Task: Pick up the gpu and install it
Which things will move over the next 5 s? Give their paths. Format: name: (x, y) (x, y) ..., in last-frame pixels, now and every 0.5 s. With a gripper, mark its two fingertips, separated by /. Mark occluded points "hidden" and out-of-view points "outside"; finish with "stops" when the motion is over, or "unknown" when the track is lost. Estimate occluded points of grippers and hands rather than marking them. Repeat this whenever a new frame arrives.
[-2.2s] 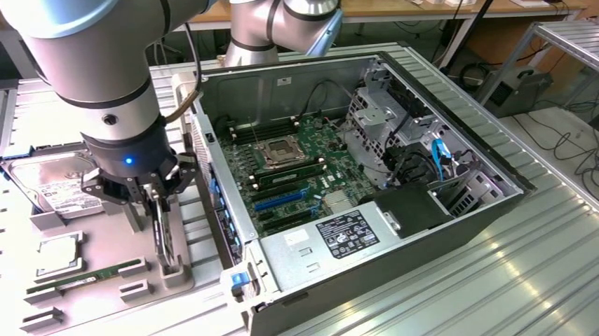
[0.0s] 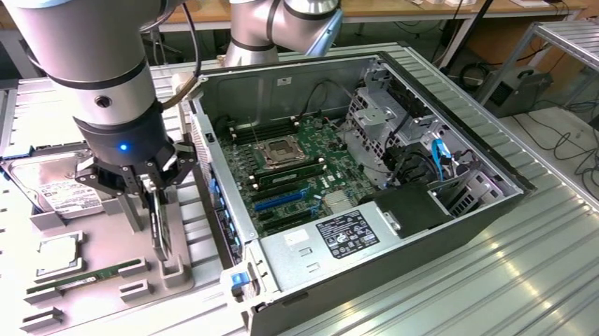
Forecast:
graphics card: (158, 219) (158, 218) (157, 216) (157, 215) (156, 213) (155, 212) (155, 210) (154, 209) (153, 207) stops
gripper: (163, 200)/(150, 202) (162, 198)/(149, 201) (162, 196)/(149, 199) (162, 195)/(148, 198) (161, 194)/(148, 197) (161, 193)/(147, 195) (160, 191)/(146, 194) (160, 189)/(146, 192) (159, 187)/(145, 190) stops

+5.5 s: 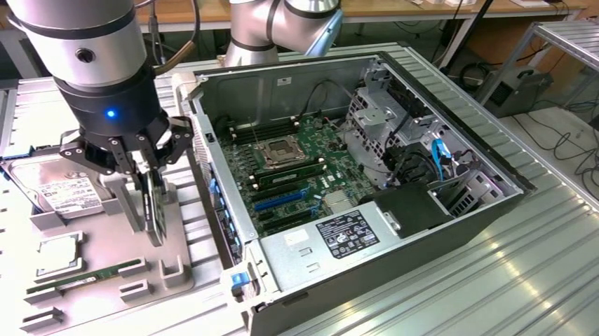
graphics card: (152, 202) (151, 199) (150, 197) (149, 194) (148, 191) (148, 188) (146, 185) (146, 182) (145, 180) (144, 178) (143, 175)
gripper: (157, 182)/(143, 184) (157, 180)/(142, 182) (156, 178)/(142, 180) (156, 175)/(141, 178) (154, 171)/(139, 173) (153, 169)/(138, 171) (153, 166)/(138, 169) (152, 164)/(137, 167) (151, 162)/(136, 165) (151, 160)/(135, 163) (150, 157)/(134, 160)

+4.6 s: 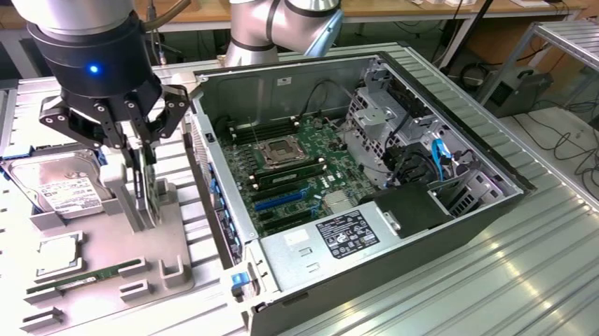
graphics card: (144, 177) (143, 174) (142, 171) (142, 168) (140, 163) (138, 156) (137, 153) (137, 151) stops
gripper: (151, 160)/(135, 162) (150, 157)/(134, 159) (149, 154)/(133, 156) (148, 151)/(132, 154) (147, 149)/(131, 151) (146, 146)/(130, 149) (144, 137)/(127, 140) (143, 135)/(126, 137) (143, 135)/(126, 137) (144, 134)/(127, 137) (147, 134)/(130, 136)

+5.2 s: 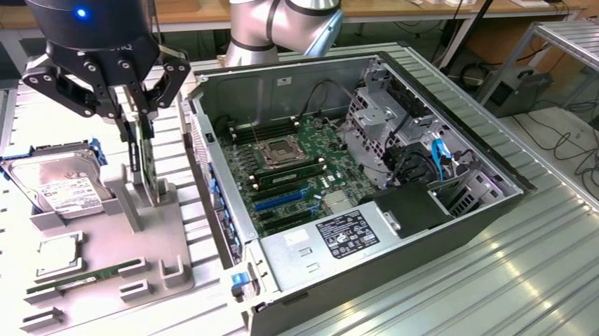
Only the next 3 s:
graphics card: (141, 148) (143, 146) (151, 143) (163, 140) (178, 137) (192, 134) (204, 132)
gripper: (148, 133)/(131, 136) (149, 130)/(132, 133) (157, 127)/(140, 130) (170, 125)/(154, 127) (184, 122)/(169, 124) (197, 120)/(182, 122) (210, 118)/(195, 119)

